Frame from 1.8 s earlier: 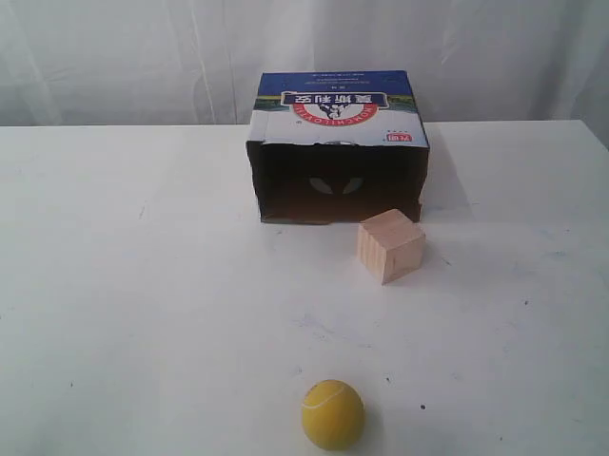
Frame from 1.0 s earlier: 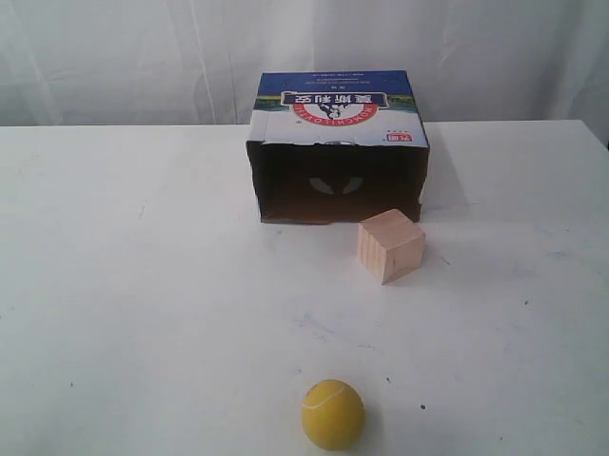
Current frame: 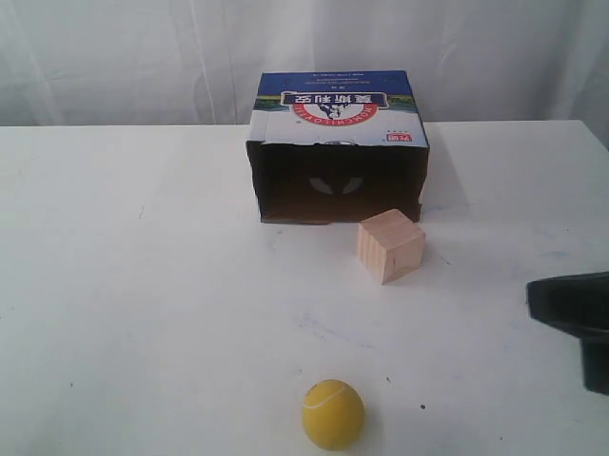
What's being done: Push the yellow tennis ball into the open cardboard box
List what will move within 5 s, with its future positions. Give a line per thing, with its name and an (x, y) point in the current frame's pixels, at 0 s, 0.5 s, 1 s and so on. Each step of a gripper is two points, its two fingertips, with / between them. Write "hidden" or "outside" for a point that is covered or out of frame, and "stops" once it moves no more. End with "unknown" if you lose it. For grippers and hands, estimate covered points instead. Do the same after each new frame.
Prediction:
yellow tennis ball: (333, 414) (333, 414) (330, 408) (327, 402) (314, 399) (299, 401) (296, 398) (303, 357) (307, 325) (306, 305) (299, 302)
robot's right gripper: (534, 301)/(534, 301) (359, 415)/(359, 415) (345, 420)/(345, 420) (336, 411)/(336, 411) (285, 294)/(285, 294) (279, 385)/(279, 385) (285, 380)/(285, 380) (287, 266)/(287, 266) (310, 313)/(310, 313) (307, 291)/(307, 291) (294, 260)/(294, 260)

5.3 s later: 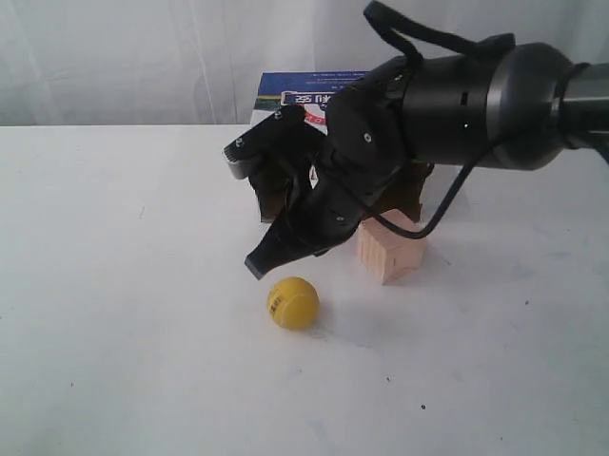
yellow tennis ball: (293, 303) (285, 305) (289, 289) (293, 273) (303, 231) (309, 172) (293, 168) (288, 163) (302, 165) (311, 168) (297, 166)
robot's right gripper: (296, 247)/(296, 247) (288, 297)/(288, 297) (293, 262)/(293, 262) (293, 264)/(293, 264) (295, 228)/(295, 228) (284, 184)/(284, 184) (252, 213)/(252, 213) (302, 201)/(302, 201) (388, 242)/(388, 242) (509, 339)/(509, 339) (584, 350)/(584, 350)

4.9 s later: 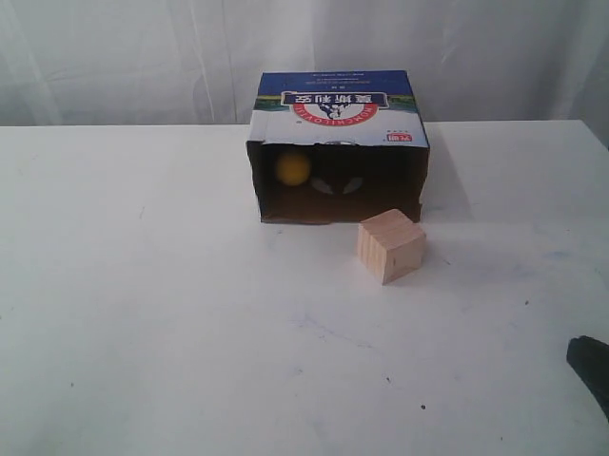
yellow tennis ball: (293, 168) (310, 158) hidden hidden hidden hidden hidden hidden hidden hidden hidden
robot's right gripper: (577, 350)/(577, 350) outside outside outside outside stops

